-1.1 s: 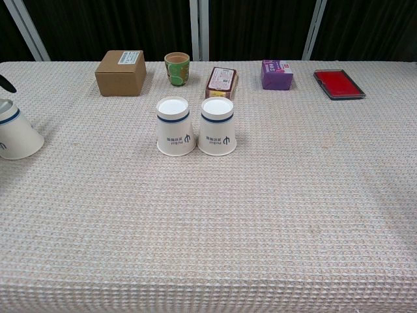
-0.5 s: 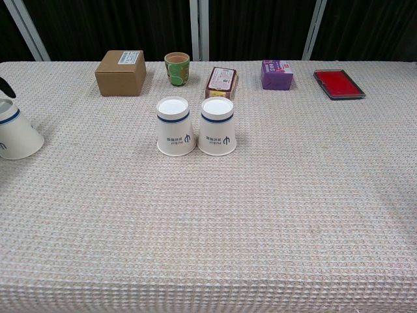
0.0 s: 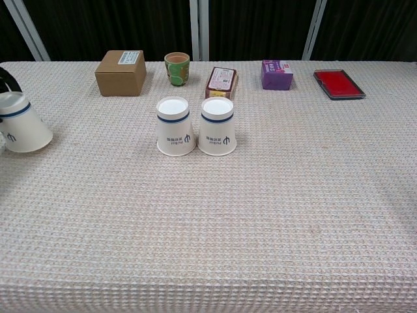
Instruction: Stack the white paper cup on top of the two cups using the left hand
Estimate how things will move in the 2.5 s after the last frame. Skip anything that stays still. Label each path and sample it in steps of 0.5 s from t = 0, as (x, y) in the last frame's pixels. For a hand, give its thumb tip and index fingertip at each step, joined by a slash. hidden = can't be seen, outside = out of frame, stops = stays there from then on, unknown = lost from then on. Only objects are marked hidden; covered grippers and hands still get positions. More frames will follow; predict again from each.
white paper cup with blue stripe: (23, 123) (106, 74) (185, 71) (195, 76) (194, 80) (192, 82)
left robot hand: (1, 121)/(22, 95) (86, 71)/(105, 42) (169, 64)/(189, 36) (182, 69)/(204, 40) (182, 72)/(203, 41) (178, 75)/(201, 45)

